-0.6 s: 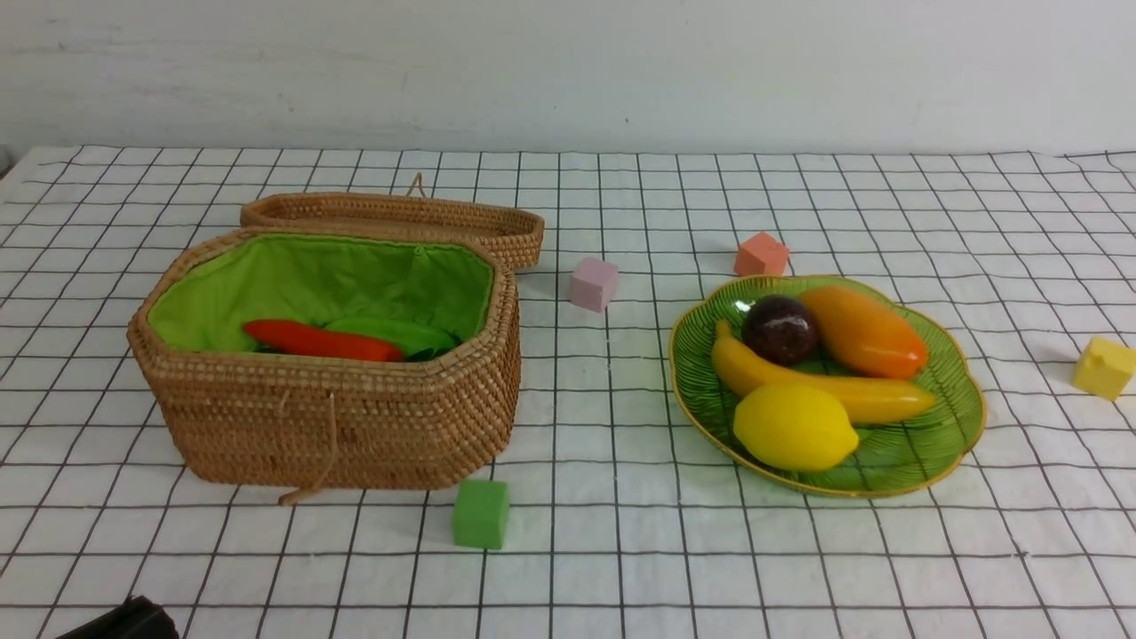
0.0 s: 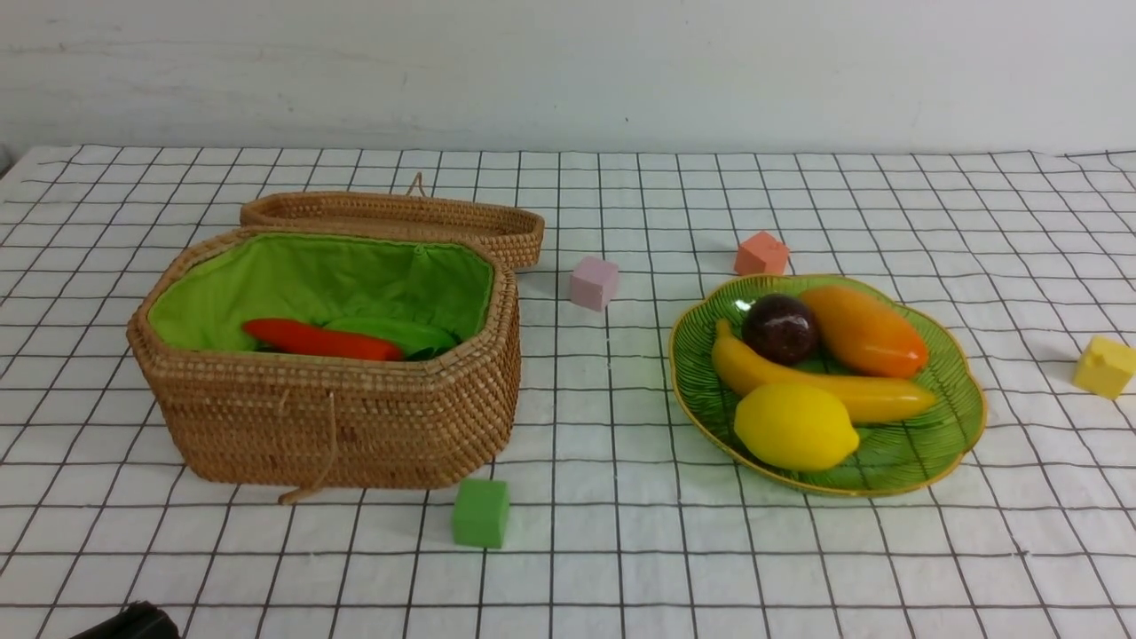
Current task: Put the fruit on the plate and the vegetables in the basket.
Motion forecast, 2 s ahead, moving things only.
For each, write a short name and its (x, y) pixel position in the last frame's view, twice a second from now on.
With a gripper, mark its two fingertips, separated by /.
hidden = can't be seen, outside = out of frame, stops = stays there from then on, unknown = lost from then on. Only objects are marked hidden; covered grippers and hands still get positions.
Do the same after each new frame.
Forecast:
robot's left gripper: (167, 632)/(168, 633) (64, 566)/(65, 566) outside outside outside

